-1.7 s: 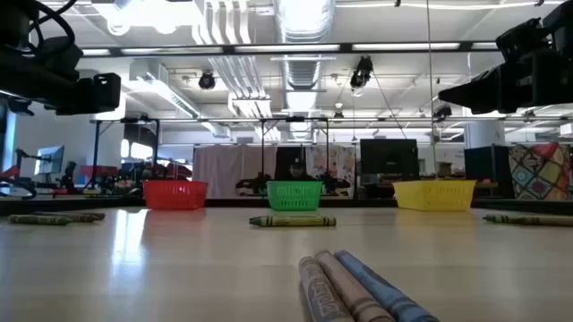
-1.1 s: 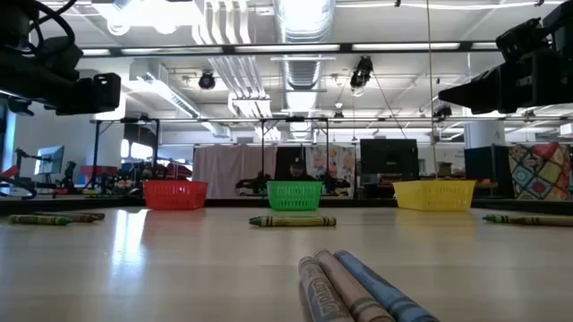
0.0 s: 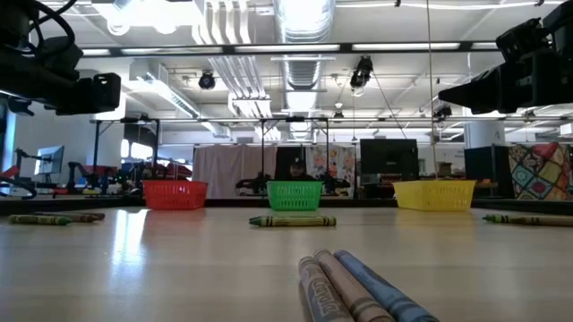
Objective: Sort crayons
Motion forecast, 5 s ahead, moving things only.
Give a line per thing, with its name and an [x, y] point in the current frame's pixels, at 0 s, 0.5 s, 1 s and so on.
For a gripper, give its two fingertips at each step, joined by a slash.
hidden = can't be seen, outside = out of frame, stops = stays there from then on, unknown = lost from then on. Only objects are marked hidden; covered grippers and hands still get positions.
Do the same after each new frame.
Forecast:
robot's left gripper: [107, 107]/[113, 107] [107, 107]/[113, 107] [110, 107]/[117, 106] [115, 106]/[121, 102] [120, 107]/[126, 104] [122, 111]/[128, 110] [149, 108]/[152, 104] [165, 107]/[167, 103] [167, 126]/[170, 123] [182, 120]/[185, 118] [189, 118]/[193, 118]
robot's right gripper: [440, 109]/[440, 109] [440, 109]/[440, 109] [439, 107]/[439, 107] [440, 109]/[440, 109] [434, 101]/[434, 101] [421, 113]/[421, 113] [399, 129]/[399, 129] [374, 132]/[375, 132] [406, 162]/[406, 162] [379, 167]/[379, 167] [402, 151]/[402, 151]

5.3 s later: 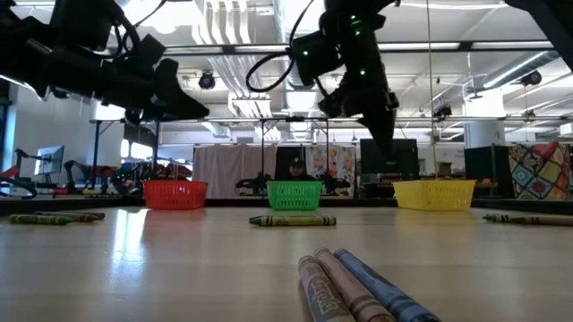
yellow crayon: [548, 218] [548, 218] [548, 218] [548, 218] [548, 218] [548, 218] [548, 218] [548, 218] [537, 210] [481, 170] [435, 155]
robot's left gripper: [206, 117]/[210, 115] [207, 123]/[210, 120] [236, 106]/[242, 104] [259, 14]/[265, 10] [260, 136]/[265, 135] [264, 104]/[267, 102] [218, 123]/[221, 121] [221, 151]/[224, 150] [258, 165]/[261, 165] [277, 180]/[279, 182] [279, 145]/[281, 145]
robot's right gripper: [391, 154]/[391, 154] [465, 147]/[465, 147] [422, 162]/[426, 165] [430, 170]/[433, 173] [488, 194]/[490, 193] [527, 199]/[529, 199] [542, 201]/[542, 200] [561, 222]/[559, 217] [568, 226]/[568, 226] [515, 174]/[515, 174] [426, 151]/[427, 151]

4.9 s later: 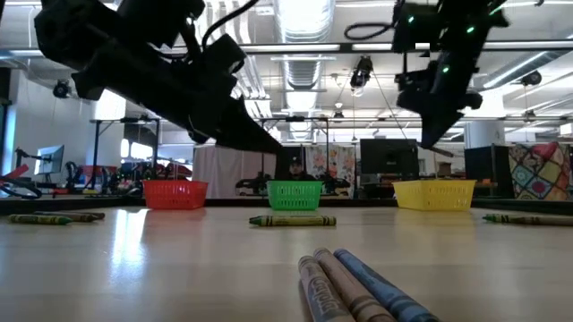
yellow crayon: [435, 149] [433, 178] hidden hidden hidden hidden hidden hidden hidden hidden hidden
green crayon: [292, 219] [292, 219] [292, 219] [292, 219] [292, 219] [292, 219] [292, 219] [292, 219] [294, 219] [295, 215] [288, 195]
robot's left gripper: [278, 150]/[281, 150] [272, 145]/[274, 144] [260, 124]/[264, 121] [245, 161]/[242, 163] [268, 131]/[264, 133] [263, 141]/[260, 144] [262, 144]/[259, 147] [261, 147]/[259, 149] [261, 148]/[259, 150] [259, 149]/[259, 151] [242, 160]/[248, 162]
robot's right gripper: [425, 148]/[426, 148] [431, 174]/[436, 172] [411, 161]/[419, 160] [386, 112]/[389, 122] [321, 179]/[326, 184] [295, 212]/[302, 213] [289, 204]/[293, 205] [302, 211]/[306, 212] [308, 221]/[311, 222] [321, 241]/[321, 241] [286, 191]/[286, 191]

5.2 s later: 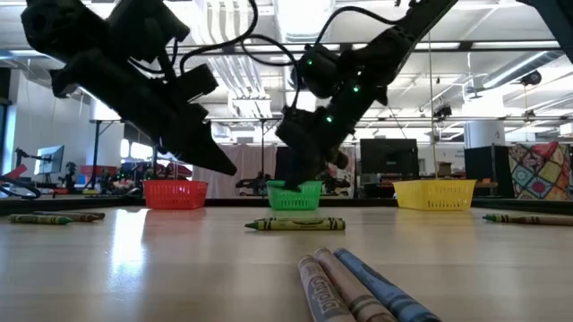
green crayon: [285, 187] [290, 167] hidden hidden hidden hidden hidden hidden hidden hidden hidden
red crayon: [72, 216] [72, 216] [72, 216] [72, 216] [75, 216] [78, 216] [89, 215] [116, 210] [186, 149] [177, 162] hidden
robot's left gripper: [229, 171]/[234, 173] [206, 155]/[213, 153] [194, 156]/[201, 154] [161, 184]/[163, 186] [107, 197]/[105, 200] [95, 218]/[92, 221] [111, 223]/[110, 226] [145, 206]/[145, 206] [203, 145]/[203, 145] [188, 171]/[189, 172] [183, 157]/[187, 159]
robot's right gripper: [287, 186]/[287, 186] [296, 167]/[296, 167] [298, 171]/[307, 171] [290, 161]/[298, 163] [330, 167]/[336, 168] [377, 144]/[384, 146] [395, 145]/[400, 148] [397, 146]/[399, 147] [373, 128]/[377, 129] [370, 126]/[374, 127] [366, 142]/[374, 143]

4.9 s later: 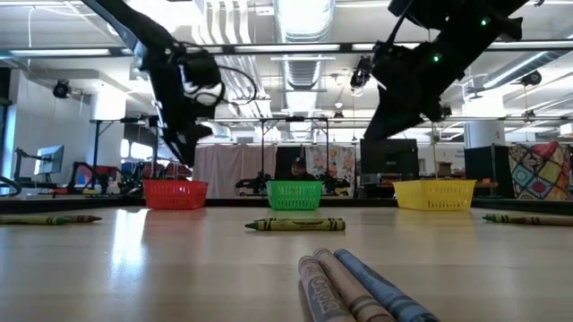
robot's left gripper: [186, 164]/[190, 166] [128, 159]/[123, 156] [97, 195]/[90, 196] [71, 227]/[59, 227] [22, 203]/[11, 198] [260, 165]/[260, 165] [302, 135]/[303, 135] [260, 159]/[262, 159] [222, 153]/[223, 152] [158, 174]/[159, 174] [123, 199]/[124, 197]
robot's right gripper: [366, 139]/[373, 140] [367, 144]/[374, 147] [368, 164]/[372, 168] [362, 203]/[365, 206] [362, 199]/[365, 203] [317, 150]/[319, 153] [367, 160]/[369, 159] [402, 150]/[404, 148] [399, 144]/[401, 143] [368, 128]/[370, 128] [366, 149]/[370, 147]

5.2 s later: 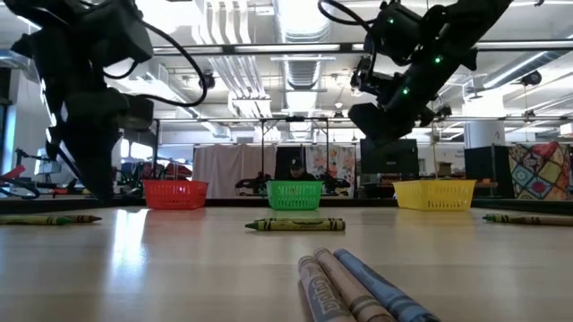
green crayon: [32, 220] [32, 220] [20, 222] [13, 223] stops
red crayon: [65, 218] [58, 219] [42, 221] [34, 222] stops
yellow crayon: [61, 217] [53, 218] [38, 219] [30, 219] [34, 218] [118, 177] [202, 144] [288, 141] [365, 144] [424, 142] hidden
robot's left gripper: [104, 201]/[105, 200] [66, 215]/[69, 215] [73, 207]/[74, 207] [38, 208]/[31, 207] [36, 228]/[28, 230] [107, 199]/[107, 199] [214, 132]/[214, 132] [296, 142]/[296, 142] [366, 141]/[366, 141] [421, 135]/[421, 135] [417, 145]/[420, 143]
robot's right gripper: [365, 151]/[368, 150] [365, 150]/[368, 149] [364, 150]/[367, 149] [364, 150]/[367, 149] [363, 151]/[367, 150] [362, 153]/[365, 152] [364, 155]/[367, 153] [406, 141]/[409, 139] [447, 123]/[450, 122] [456, 115]/[458, 115] [458, 115]/[460, 114]

